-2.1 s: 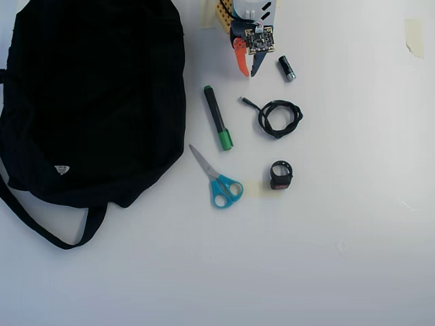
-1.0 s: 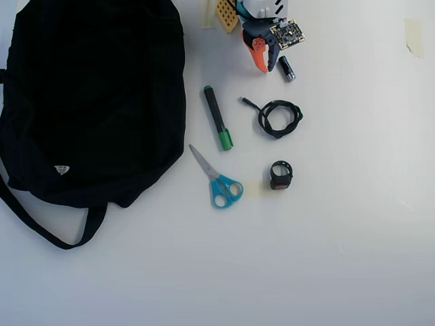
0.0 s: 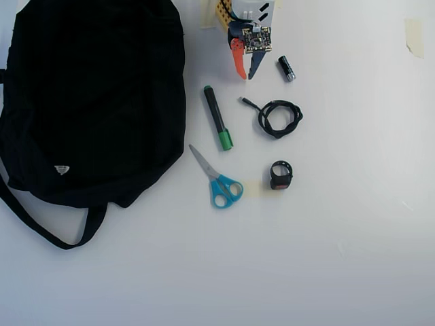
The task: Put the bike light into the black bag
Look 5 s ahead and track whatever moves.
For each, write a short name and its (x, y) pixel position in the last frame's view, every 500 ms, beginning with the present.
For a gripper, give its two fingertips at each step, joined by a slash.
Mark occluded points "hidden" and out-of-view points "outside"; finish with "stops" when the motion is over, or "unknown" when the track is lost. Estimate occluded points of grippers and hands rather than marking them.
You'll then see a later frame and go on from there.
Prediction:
gripper: (251, 83)/(251, 83) (257, 96)/(257, 96) (269, 101)/(269, 101) (278, 155)/(278, 155) (260, 193)/(259, 193) (249, 193)/(249, 193) (248, 177)/(248, 177) (255, 139)/(254, 139) (262, 113)/(262, 113) (267, 113)/(267, 114) (269, 113)/(269, 113)

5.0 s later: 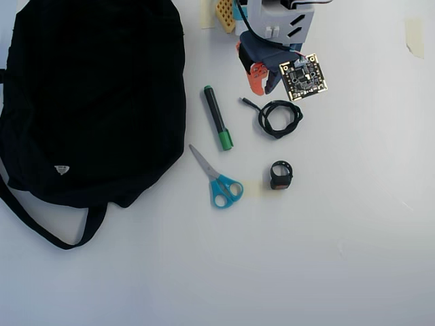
gripper: (269, 113)/(269, 113) (268, 112)/(268, 112) (269, 122)/(269, 122) (285, 139)/(285, 139) (294, 175)/(294, 175) (292, 185)/(292, 186) (290, 177)/(290, 177) (287, 177)/(283, 187) (287, 177)/(283, 188) (287, 178)/(280, 199) (285, 181)/(279, 202)

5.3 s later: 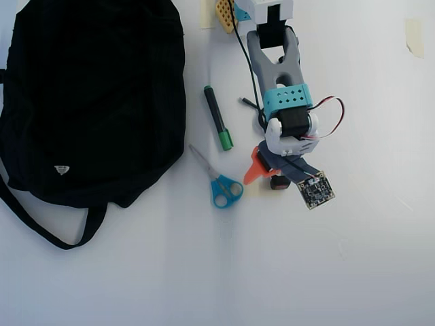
black bike light with strap: (281, 175) (281, 175) (281, 175) (281, 175) (281, 175) (281, 175) (284, 174) (286, 175) (286, 175) (286, 171) (288, 166)
gripper: (286, 180)/(279, 202) (290, 181)/(283, 202) (289, 184)/(283, 205) (288, 183)/(281, 203) (287, 183)/(281, 203) (287, 183)/(285, 190) (287, 182)/(287, 183) (287, 183)/(287, 183) (289, 186)/(289, 186) (289, 180)/(289, 180) (291, 174)/(291, 174)

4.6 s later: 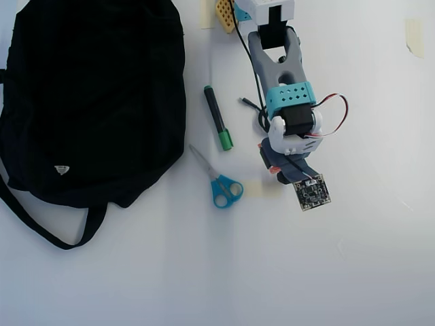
black bike light with strap: (286, 170) (288, 166) (291, 160) (289, 144) (266, 118) (227, 100) (186, 84) (129, 57) (109, 62) (99, 77) (99, 77)
gripper: (289, 180)/(289, 180) (291, 173)/(291, 173) (294, 173)/(294, 173) (289, 160)/(289, 160) (276, 124)/(276, 124) (242, 111)/(242, 111) (175, 97)/(175, 97) (104, 55)/(104, 55) (105, 64)/(91, 61) (230, 121)/(230, 121) (253, 111)/(253, 112)

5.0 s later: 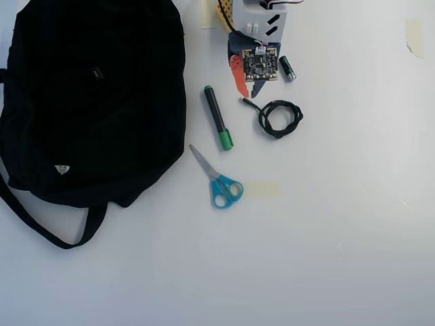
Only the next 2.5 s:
gripper: (253, 111)/(253, 112) (253, 95)/(253, 95) (256, 81)/(256, 81) stops

